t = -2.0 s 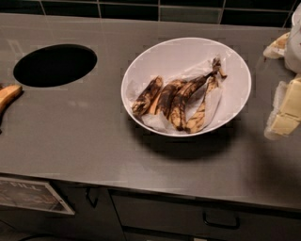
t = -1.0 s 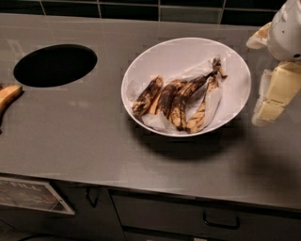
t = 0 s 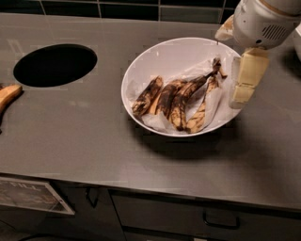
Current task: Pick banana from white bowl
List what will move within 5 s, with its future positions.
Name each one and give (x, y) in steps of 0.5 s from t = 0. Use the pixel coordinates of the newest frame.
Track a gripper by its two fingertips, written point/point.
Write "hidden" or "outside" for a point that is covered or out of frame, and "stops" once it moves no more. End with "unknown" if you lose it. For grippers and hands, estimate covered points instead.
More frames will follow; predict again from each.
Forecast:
robot gripper: (218, 37)/(234, 106) (212, 41)/(227, 102) (207, 46)/(220, 98) (201, 49)/(212, 95) (194, 50)/(205, 93) (191, 54)/(202, 93) (190, 56)/(199, 93) (188, 59)/(198, 94) (188, 62)/(197, 96) (189, 67)/(196, 93) (189, 70)/(195, 94)

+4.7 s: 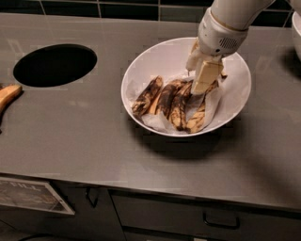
robot gripper: (189, 68)/(195, 93) (189, 71)/(195, 95) (190, 73)/(195, 96) (189, 74)/(195, 97) (188, 76)/(194, 99) (188, 77)/(194, 100) (188, 78)/(195, 102) (189, 79)/(195, 102) (189, 80)/(194, 99) (189, 81)/(194, 97) (189, 78)/(193, 94)

